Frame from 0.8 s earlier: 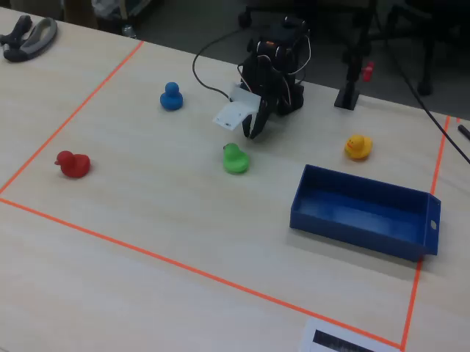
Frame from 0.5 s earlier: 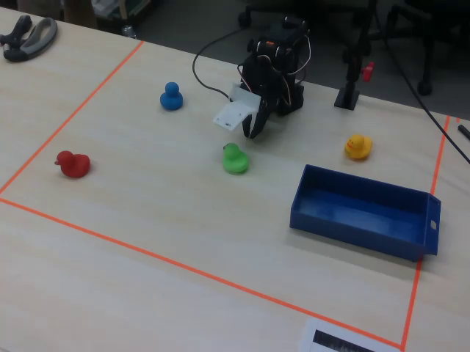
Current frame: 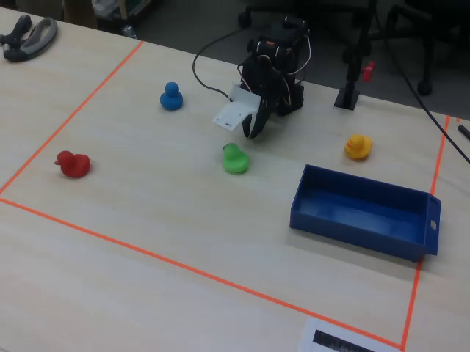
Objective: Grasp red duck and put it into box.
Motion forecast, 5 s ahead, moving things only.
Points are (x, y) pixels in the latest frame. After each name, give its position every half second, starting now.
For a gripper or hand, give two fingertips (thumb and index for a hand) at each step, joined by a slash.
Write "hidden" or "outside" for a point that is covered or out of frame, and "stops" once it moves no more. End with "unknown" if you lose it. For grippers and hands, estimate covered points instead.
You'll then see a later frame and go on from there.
red rubber duck: (73, 164) (73, 164) (73, 164) (73, 164) (73, 164) (73, 164) (74, 164) (76, 160) (79, 156) (143, 135) (279, 130)
human hand: outside outside outside outside outside (445, 166)/(451, 183) (431, 178)/(436, 194) (440, 174)/(445, 192) (448, 171)/(455, 190) outside outside
gripper: (250, 137)/(250, 137) (250, 137)/(250, 137) (243, 136)/(245, 137) (143, 85)/(154, 97) (75, 105)/(85, 126) (54, 133)/(61, 156) (55, 148)/(62, 171) (60, 158)/(66, 180) (60, 159)/(61, 162) (110, 143)/(110, 144) (282, 142)/(284, 143)

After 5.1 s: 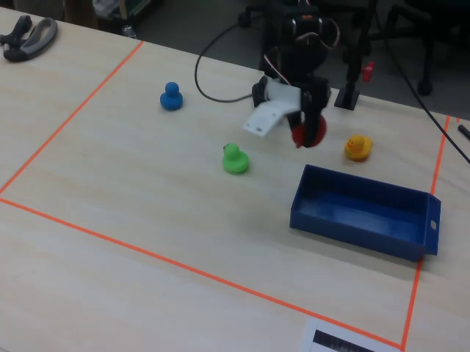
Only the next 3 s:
red rubber duck: (309, 131) (347, 171) (384, 211) (379, 207) (375, 203) stops
gripper: (300, 147)/(302, 148) (331, 188)/(335, 190) (316, 187)/(343, 202) (245, 109)/(245, 109) (239, 132)/(239, 132) (246, 141)/(247, 141) (248, 137)/(249, 137)

